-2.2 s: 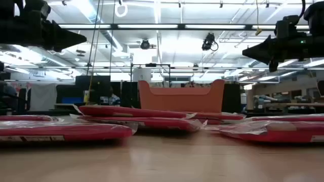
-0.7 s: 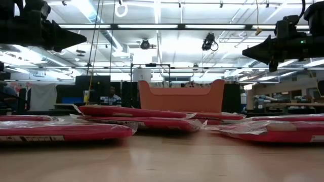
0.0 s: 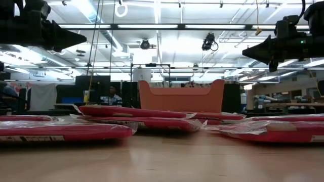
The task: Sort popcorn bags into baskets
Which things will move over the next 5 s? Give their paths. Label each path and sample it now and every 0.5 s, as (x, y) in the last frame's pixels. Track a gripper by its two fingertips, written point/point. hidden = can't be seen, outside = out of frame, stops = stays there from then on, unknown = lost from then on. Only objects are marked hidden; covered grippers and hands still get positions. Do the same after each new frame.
robot's left gripper: (87, 40)/(86, 39) (86, 37)/(85, 34) (67, 16)/(65, 12) (57, 30)/(49, 21) (72, 51)/(59, 38) (96, 57)/(85, 45) (124, 82)/(120, 75) (145, 88)/(148, 91) (147, 103)/(153, 109) (152, 95)/(160, 99) (135, 113)/(138, 124)
robot's right gripper: (242, 52)/(242, 53) (242, 52)/(242, 53) (242, 52)/(242, 53) (242, 52)/(242, 53) (242, 52)/(242, 53) (242, 52)/(242, 53) (243, 42)/(243, 43) (241, 40)/(241, 41) (241, 29)/(240, 30) stops

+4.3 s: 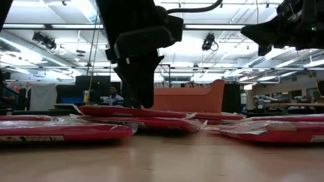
red popcorn bag: (134, 112) (132, 113) (129, 113) (129, 113) (129, 114) (128, 113) (143, 101) (167, 83) (178, 91) hidden hidden
red popcorn bag: (142, 123) (140, 124) (139, 124) (138, 124) (138, 123) (136, 123) stops
red popcorn bag: (57, 131) (60, 131) (63, 131) stops
robot's left gripper: (144, 104)/(151, 108) (143, 105)/(148, 113) (132, 110)/(132, 123) (138, 100)/(135, 114) (139, 106)/(137, 120) (135, 121)/(134, 126) (143, 81)/(142, 82) (182, 56)/(182, 57) (181, 89)/(181, 90) (193, 82)/(193, 89) (214, 87)/(221, 95)

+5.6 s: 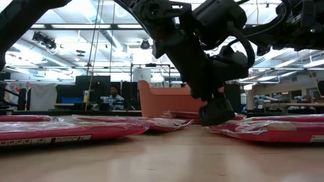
red popcorn bag: (206, 116) (204, 114) (189, 94) (181, 60) (179, 86) hidden hidden hidden hidden hidden hidden
red popcorn bag: (191, 121) (189, 120) (184, 120) (184, 120) (184, 120) (184, 120) (184, 120) (184, 120) (182, 112) (181, 80) (180, 78)
robot's left gripper: (223, 107)/(228, 122) (221, 114)/(223, 120) (210, 88)/(211, 88) (195, 48)/(195, 48) (191, 86)/(191, 87) (199, 82)/(200, 87) (184, 107)/(184, 117) (178, 117)/(177, 127) (174, 121)/(174, 122) (181, 64)/(181, 64) (181, 68)/(181, 68)

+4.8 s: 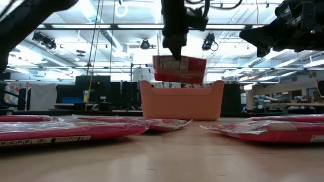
red popcorn bag: (179, 69) (180, 91) hidden hidden hidden hidden hidden hidden hidden hidden hidden
red popcorn bag: (135, 123) (135, 123) (135, 123) (135, 123) (135, 123) (135, 123) (135, 123) (142, 113) (186, 56) (184, 66) (183, 86)
robot's left gripper: (178, 62)/(178, 62) (177, 78)/(178, 80) (189, 64)/(186, 64) (143, 83)/(133, 91) (99, 98)/(85, 107) (100, 105)/(88, 115) (92, 120)/(81, 130) (100, 110)/(100, 111) (160, 48)/(160, 48) (166, 57)/(166, 57) (163, 83)/(164, 84)

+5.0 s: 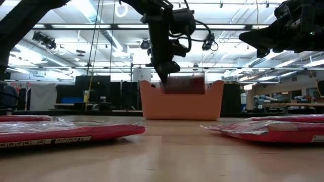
red popcorn bag: (20, 120) (20, 120) (20, 120) (20, 120) (20, 120) (21, 119) (33, 102) (93, 68) (155, 57) hidden hidden
robot's left gripper: (163, 83)/(164, 84) (173, 75)/(174, 73) (107, 66)/(104, 62) outside outside outside outside (100, 52)/(99, 53) (166, 61)/(166, 62) (170, 82)/(170, 84) (191, 80)/(192, 81)

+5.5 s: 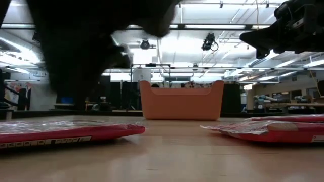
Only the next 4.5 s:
red popcorn bag: (64, 133) (89, 126) (104, 121) (102, 121) (99, 121) (96, 120) (123, 93) (159, 60) (176, 61) hidden
robot's left gripper: (80, 105)/(62, 95) (111, 121)/(101, 129) (125, 96)/(124, 102) (109, 103)/(110, 119) (96, 113)/(95, 129) (76, 124)/(74, 131) (95, 87)/(95, 87) (145, 45)/(145, 45) (167, 59)/(167, 59) (161, 77)/(163, 79)

